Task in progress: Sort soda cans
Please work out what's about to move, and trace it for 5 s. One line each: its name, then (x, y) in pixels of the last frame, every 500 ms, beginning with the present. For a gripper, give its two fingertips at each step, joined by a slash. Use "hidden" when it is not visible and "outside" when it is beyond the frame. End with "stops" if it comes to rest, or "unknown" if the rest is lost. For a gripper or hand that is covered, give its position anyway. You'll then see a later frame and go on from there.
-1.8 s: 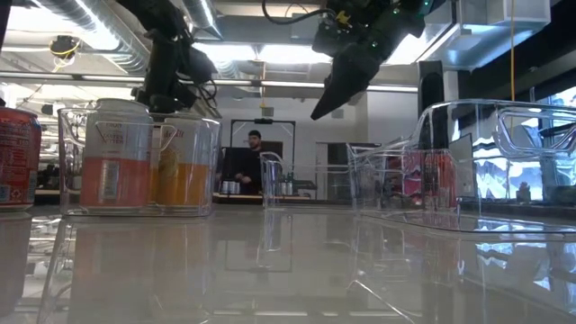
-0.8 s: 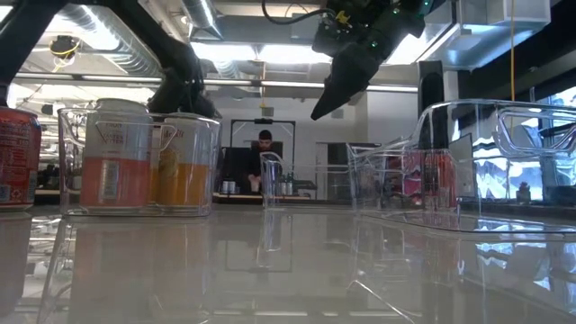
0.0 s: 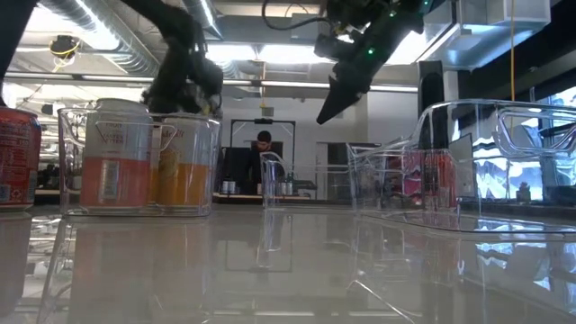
red soda can: hidden (193, 100) (223, 91) (254, 81) (281, 94) (293, 140) (291, 178) (290, 177) (290, 177) (289, 175) (284, 177)
robot's left gripper: (141, 131)/(143, 138) (181, 88)/(188, 90) (231, 75)/(235, 67) (256, 61)/(259, 52) (280, 76)/(287, 69) (287, 130)/(299, 128) (285, 160)/(298, 161) (285, 160)/(298, 162) (283, 159)/(296, 161) stops
robot's right gripper: (318, 124)/(322, 120) (302, 103)/(312, 100) (274, 64)/(282, 71) (281, 77)/(282, 78) (313, 80)/(313, 80) (349, 114)/(349, 113) (351, 123)/(351, 122) (350, 122)/(350, 122) (349, 118)/(354, 117) (384, 110)/(393, 101) (419, 128)/(433, 122)

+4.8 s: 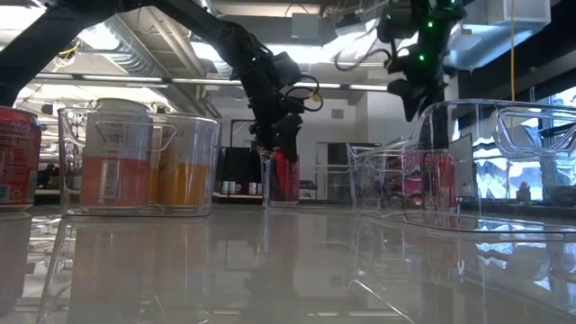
red soda can: (438, 180) (438, 180) (438, 180) (438, 180) (438, 180) (438, 180) (438, 180) (417, 153) (380, 137) (351, 164) (355, 177)
robot's left gripper: (280, 158)/(294, 161) (282, 152)/(295, 156) (282, 152)/(294, 156) (280, 154)/(292, 157) (280, 154)/(292, 157) (280, 154)/(292, 157) (278, 155)/(290, 158) (277, 140)/(289, 143) (259, 102)/(271, 102) (248, 104)/(262, 102) (249, 103)/(262, 102)
robot's right gripper: (409, 121)/(422, 114) (430, 132)/(447, 125) (433, 137)/(448, 130) (427, 144)/(442, 138) (424, 143)/(442, 136) (429, 157)/(448, 150) (428, 173)/(450, 169) (421, 150)/(437, 147) (356, 109)/(368, 113) (348, 152)/(358, 152) (352, 169)/(364, 167)

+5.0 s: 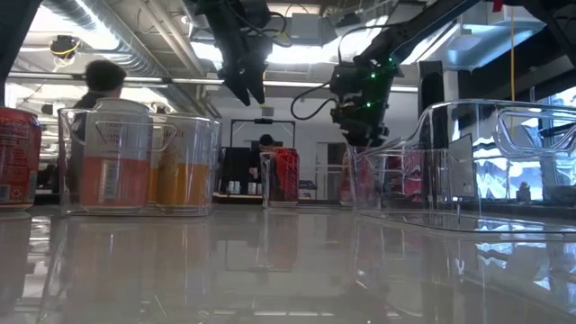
red soda can: hidden hidden hidden hidden hidden hidden hidden hidden (436, 58) (379, 64) (351, 66)
robot's left gripper: (248, 104)/(262, 102) (247, 105)/(259, 103) (265, 99)/(276, 89) (279, 89)/(286, 75) (284, 82)/(291, 63) (283, 80)/(287, 60) (280, 77)/(283, 58) (274, 72)/(276, 54) (276, 75)/(279, 61) (292, 64)/(293, 53) (312, 66)/(312, 65)
robot's right gripper: (352, 169)/(363, 167) (372, 116)/(385, 119) (435, 46)/(451, 63) (565, 53)/outside outside outside outside (514, 47)/(531, 61) (438, 37)/(452, 51) (374, 53)/(384, 61) (349, 46)/(358, 57)

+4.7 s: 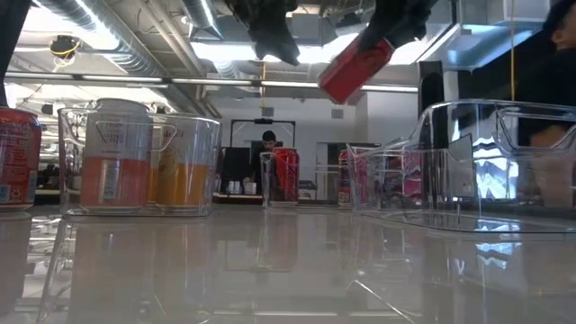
red soda can: (356, 67) (347, 66) (355, 96) (361, 134) (359, 169) (356, 177) stops
robot's left gripper: (298, 62)/(298, 55) (317, 76)/(317, 76) (314, 80)/(314, 80) (275, 67)/(275, 66) (274, 67)/(274, 66) (275, 66)/(275, 66) (267, 68)/(265, 52) (166, 12)/outside outside outside outside
robot's right gripper: (360, 51)/(370, 60) (345, 39)/(354, 51) (339, 51)/(350, 58) (346, 122)/(359, 123) (342, 163)/(357, 162) (336, 136)/(354, 137) (341, 57)/(348, 74) (381, 37)/(373, 57) (411, 6)/(389, 39) outside/(397, 26) outside/(398, 25)

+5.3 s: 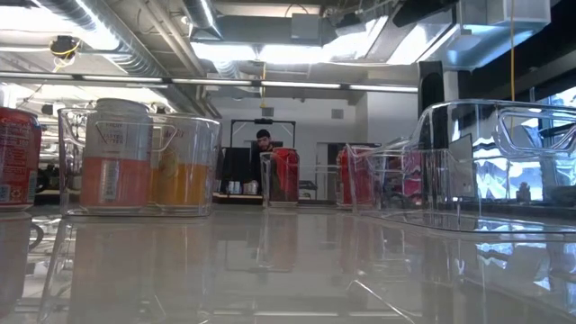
red soda can: hidden hidden hidden hidden hidden hidden (213, 19) (271, 41) (284, 63) (294, 94) (291, 157)
robot's left gripper: outside outside outside outside outside (4, 24)/outside (208, 14)/outside (264, 39)/(268, 9) (295, 23)/outside (295, 83)/(307, 74) (291, 140)/(304, 138)
robot's right gripper: outside/(397, 25) outside/(397, 25) outside/(395, 25) outside/(396, 25) outside/(399, 26) (455, 8)/(418, 44) (405, 7)/(391, 19) (325, 11)/(325, 12) (310, 49)/(310, 50) (361, 64)/(362, 64) (374, 82)/(374, 82)

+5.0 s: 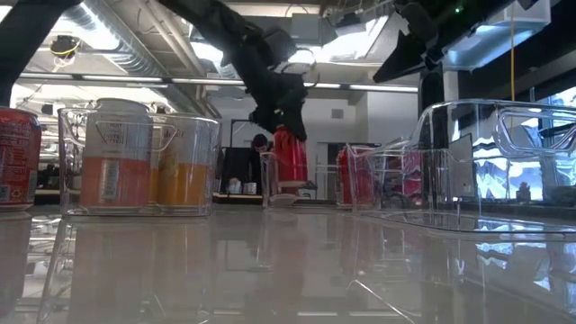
red soda can: (291, 157) (291, 170) (292, 176) stops
red soda can: hidden hidden hidden hidden hidden hidden hidden hidden hidden (455, 49) (441, 137)
robot's left gripper: (291, 140)/(304, 138) (288, 159)/(303, 158) (288, 141)/(302, 139) (287, 76)/(296, 66) (290, 41)/(292, 13) (291, 36)/outside (290, 30)/outside (289, 29)/outside (287, 27)/outside (252, 19)/outside (234, 25)/outside
robot's right gripper: (374, 82)/(374, 82) (374, 83)/(374, 83) (373, 81)/(374, 83) (407, 11)/(404, 46) outside outside outside outside outside (479, 5)/(464, 34) (443, 134)/(443, 139)

